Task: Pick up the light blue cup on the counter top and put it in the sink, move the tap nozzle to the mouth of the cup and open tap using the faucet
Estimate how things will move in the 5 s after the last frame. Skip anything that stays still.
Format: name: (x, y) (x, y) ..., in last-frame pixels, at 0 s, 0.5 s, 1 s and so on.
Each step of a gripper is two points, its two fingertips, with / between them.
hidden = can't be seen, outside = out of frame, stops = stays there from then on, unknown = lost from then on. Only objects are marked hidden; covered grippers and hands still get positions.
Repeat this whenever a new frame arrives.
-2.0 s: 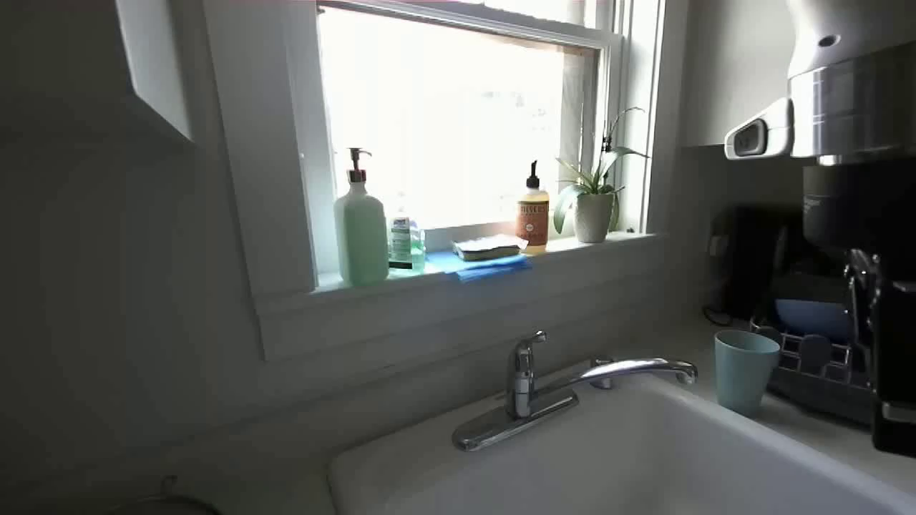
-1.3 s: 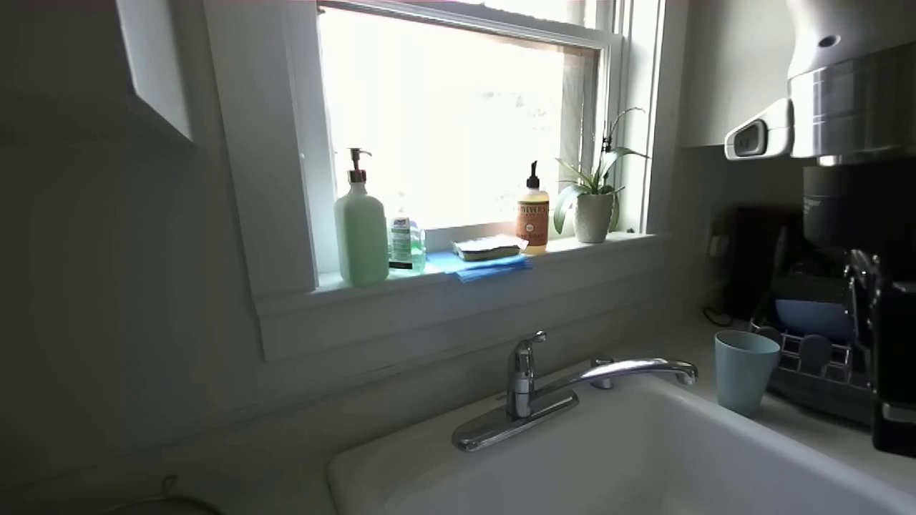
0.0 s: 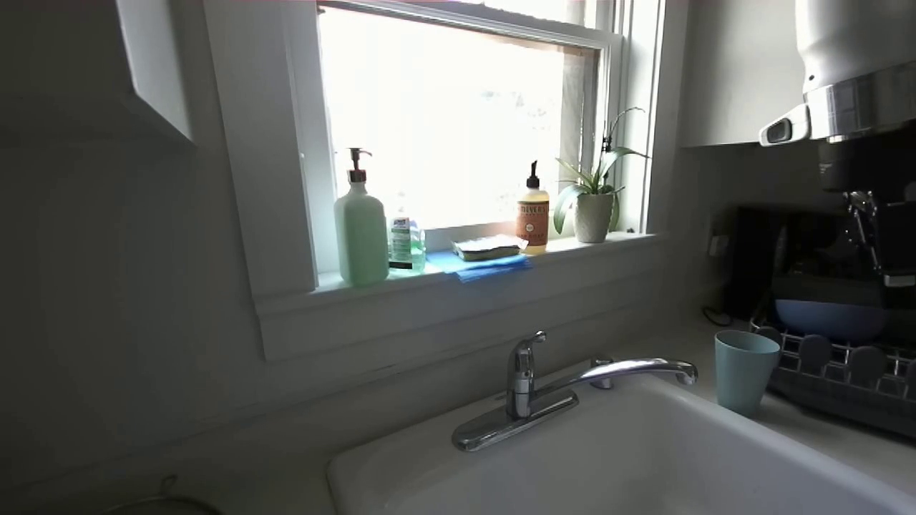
light blue cup: (744, 372) (744, 372) (744, 372) (744, 372) (744, 372) (743, 372) (741, 373) (738, 374) (736, 371) (738, 369) (770, 409)
gripper: (873, 277)/(895, 306) (858, 285)/(869, 310) (785, 298)/(794, 320) (750, 321)/(759, 342) (741, 324)/(749, 346) (734, 343)/(742, 365) (737, 361)/(741, 372) (737, 365)/(738, 367) (746, 351)/(747, 353) (739, 348)/(740, 349) (769, 380)/(770, 382)

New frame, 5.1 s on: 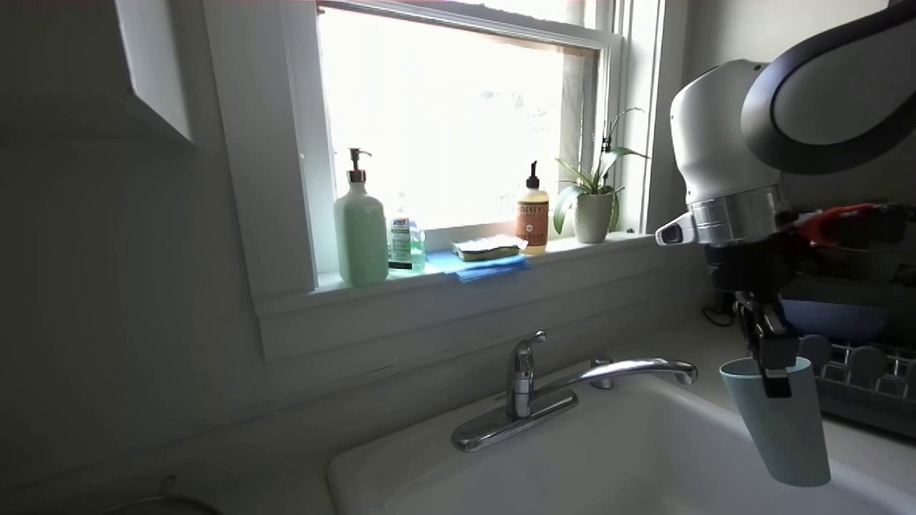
light blue cup: (779, 419) (771, 453) (770, 459) (740, 475) (677, 501) hidden hidden hidden hidden hidden hidden
gripper: (777, 392)/(778, 394) (768, 433)/(769, 435) (768, 433)/(769, 435) (736, 455)/(736, 457) (673, 493)/(673, 495) outside outside outside outside outside outside

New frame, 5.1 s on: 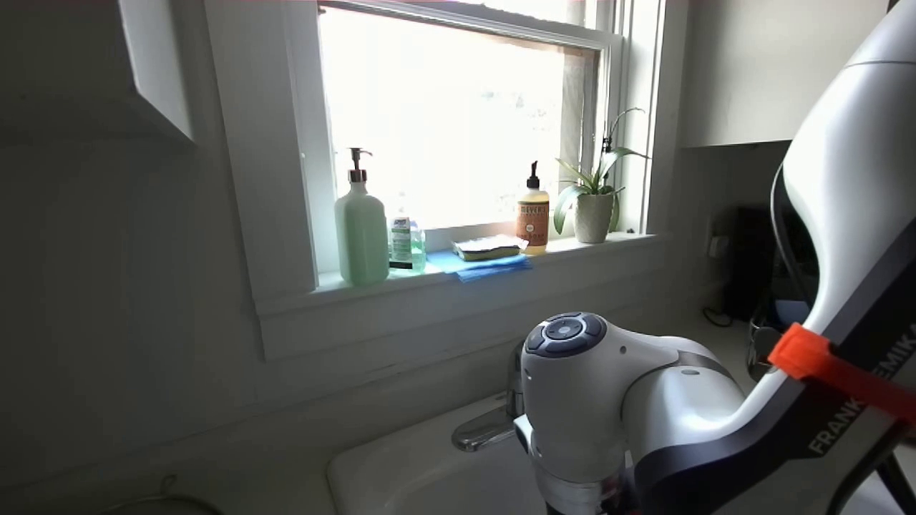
gripper: outside outside outside outside outside (604, 476)/outside (634, 357)/(614, 402) (658, 314)/(660, 350) (672, 332)/(683, 366) (673, 374)/(675, 410) (664, 381)/(650, 417)

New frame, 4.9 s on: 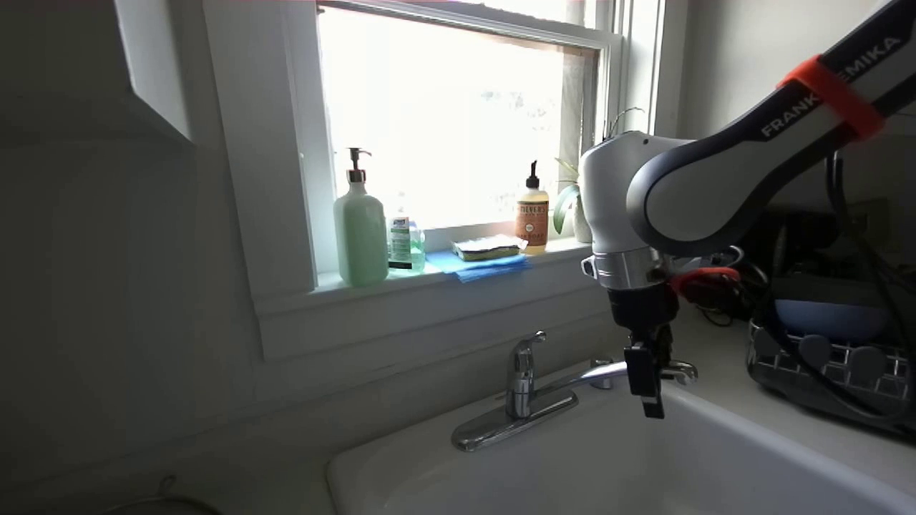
chrome tap nozzle: (620, 375) (617, 384) (611, 394) (602, 400) (587, 408) (580, 411) (577, 413) stops
gripper: (667, 380)/(656, 416) (652, 393)/(634, 432) (637, 411)/(611, 452) (621, 418)/(592, 459) (594, 423)/(561, 461) (584, 423)/(549, 461) (581, 423)/(545, 459) (579, 423)/(542, 457) (576, 422)/(538, 455) (569, 407)/(530, 437) (538, 356)/(498, 378)

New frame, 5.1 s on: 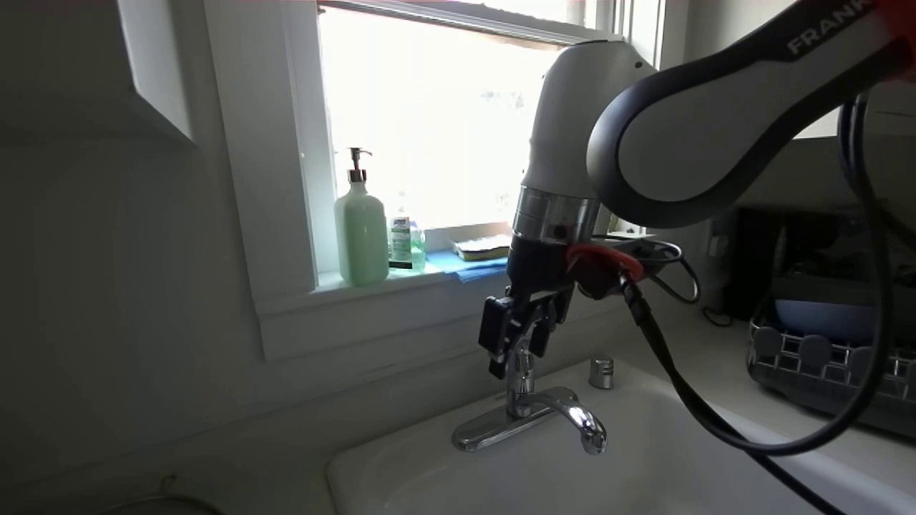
gripper: (535, 354)/(498, 374) (536, 346)/(520, 355) (550, 349)/(549, 349) (553, 344)/(553, 344) (545, 349)/(544, 349) (539, 343)/(539, 343) (538, 339)/(537, 340) (537, 338)/(537, 338) (537, 342)/(537, 342) (542, 356)/(541, 356) (578, 354)/(562, 369)

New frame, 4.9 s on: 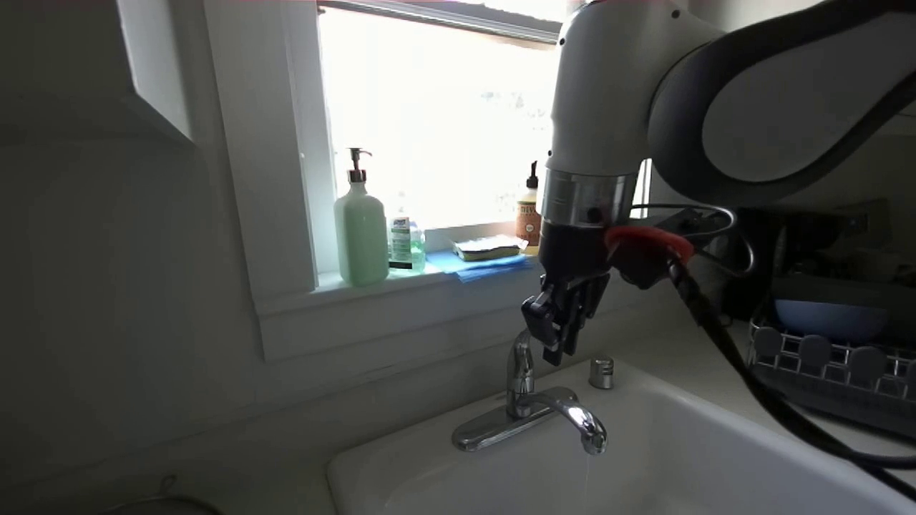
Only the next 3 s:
gripper: (564, 351)/(552, 360) (619, 360)/(610, 392) (672, 341)/(698, 379) (713, 315)/(767, 345) (746, 307)/(815, 326) (764, 295)/(831, 310) (765, 290)/(830, 304)

